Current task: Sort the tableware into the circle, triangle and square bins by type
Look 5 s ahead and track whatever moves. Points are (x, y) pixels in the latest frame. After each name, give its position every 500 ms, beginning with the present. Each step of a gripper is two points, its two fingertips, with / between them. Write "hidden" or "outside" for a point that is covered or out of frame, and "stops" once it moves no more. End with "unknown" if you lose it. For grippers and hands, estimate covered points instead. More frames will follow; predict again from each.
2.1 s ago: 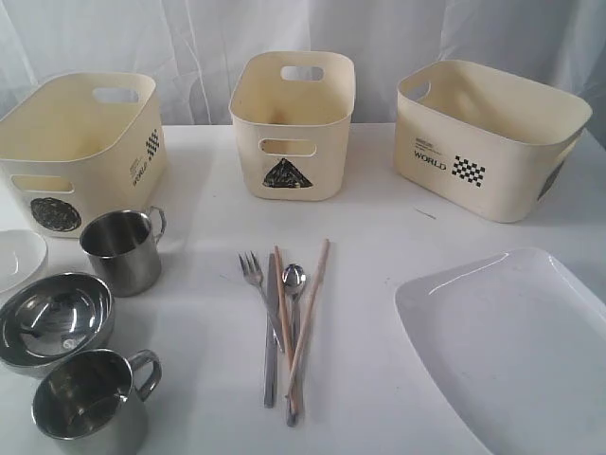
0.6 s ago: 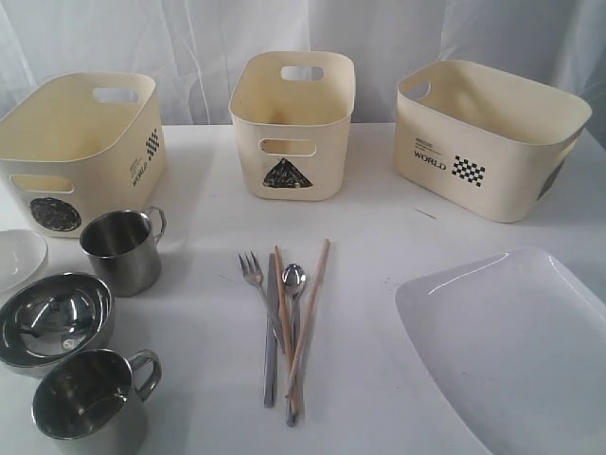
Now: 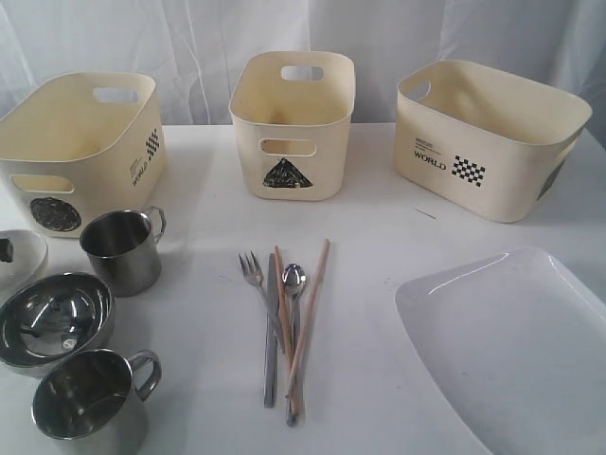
small white bowl: (11, 264) (2, 277) hidden (40, 45) (76, 159) (85, 158) (93, 157) (102, 156) (102, 156) (106, 152) (113, 145)
steel bowl: (55, 322) (55, 322) (55, 322) (55, 322) (55, 322) (37, 285) (20, 248) (2, 210) hidden hidden (62, 178)
robot's left gripper: outside/(8, 221) outside outside outside (25, 36)/(72, 35) outside outside/(33, 224) outside outside (25, 32)/(39, 31) outside/(1, 30)

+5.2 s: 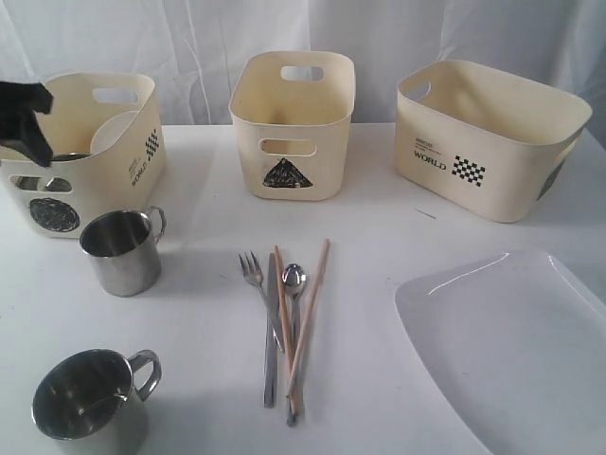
steel mug: (123, 251) hidden hidden hidden (100, 90) (84, 136) (80, 148) stops
steel mug: (94, 405) (94, 405) (94, 405) (94, 405) (94, 405) (94, 405) (94, 405) (91, 395) (87, 382) (84, 374) hidden
robot's left gripper: outside/(54, 84) (87, 192)/(134, 176) (92, 156)/(99, 154) outside outside (44, 31)/(92, 31) outside outside/(25, 202) (42, 311)/(93, 327) outside/(6, 71) outside

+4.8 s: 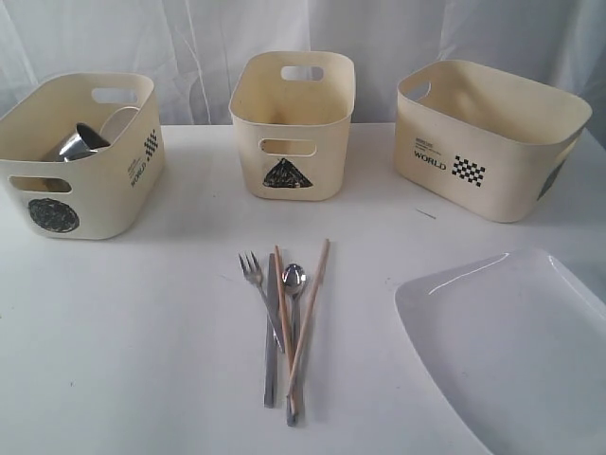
steel mug: (80, 148) (80, 148) (69, 155) stops
steel mug: hidden (80, 104) (114, 127) stops
robot's left gripper: outside outside/(73, 5) outside outside outside outside outside outside outside outside outside

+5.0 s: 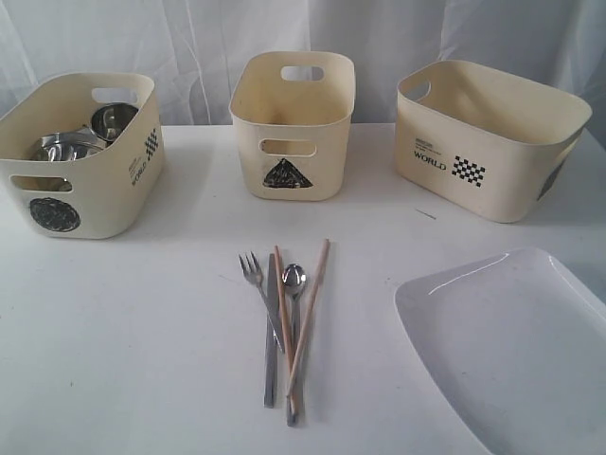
wooden chopstick: (285, 329) (285, 329) (285, 329) (285, 329) (285, 329) (285, 329) (285, 329) (285, 329) (285, 321) (270, 205) (265, 52)
wooden chopstick: (308, 318) (308, 318) (308, 318) (308, 318) (308, 318) (308, 318) (308, 318) (308, 318) (299, 311) (272, 199) (269, 50)
robot's right gripper: outside outside outside outside outside (305, 331)/(305, 331) (241, 326)/(295, 312) (270, 347)/(312, 340) (291, 363)/(315, 359) (269, 305)/(274, 305) (277, 57)/(280, 61)

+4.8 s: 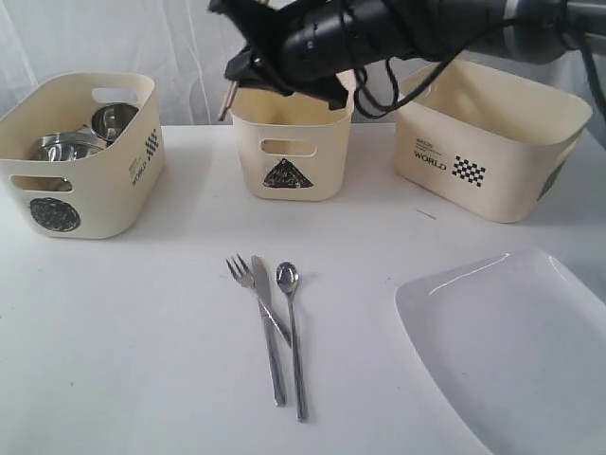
wooden chopstick: (246, 49) (294, 56) (306, 110) (302, 144) hidden hidden hidden hidden (302, 144) stops
wooden chopstick: (250, 47) (299, 54) (311, 111) (307, 148) hidden hidden hidden (307, 148) stops
steel fork: (259, 299) (259, 299) (259, 299) (259, 299) (259, 299) (257, 299) (252, 299) (246, 298) (197, 236) (250, 84) (285, 45)
long steel spoon: (294, 337) (294, 337) (294, 337) (294, 337) (294, 337) (297, 338) (302, 339) (322, 324) (339, 307) stops
steel knife: (269, 331) (269, 331) (269, 331) (269, 331) (269, 331) (269, 329) (268, 326) (269, 320) (268, 315) stops
robot's right gripper: (230, 78)/(235, 82) (299, 76)/(303, 77) (277, 72)/(300, 82) (335, 205)/(335, 205) (226, 285)/(229, 283) (239, 323)/(268, 302) (250, 316)/(265, 304) (255, 310)/(263, 304) (208, 251)/(215, 248) (236, 68)/(243, 68) (288, 47)/(296, 47)

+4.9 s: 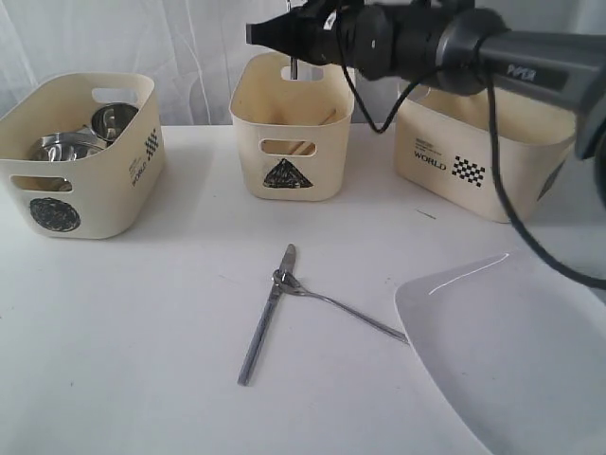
steel fork: (291, 28) (262, 112) (271, 137) (276, 152) (276, 152) (276, 152) (276, 152) (276, 152) (276, 152) hidden hidden
long steel spoon: (339, 307) (339, 307) (339, 307) (339, 307) (335, 294) (292, 165) (276, 37) (284, 62) (286, 140) hidden hidden
robot's right gripper: (286, 31)/(292, 31) (287, 102)/(314, 98) (322, 251)/(337, 235) (319, 324)/(338, 299) (335, 304)/(338, 301) (255, 143)/(258, 141) (265, 8)/(269, 8) (282, 39)/(302, 38) (303, 176)/(303, 176) (225, 322)/(258, 314) (259, 338)/(294, 330)

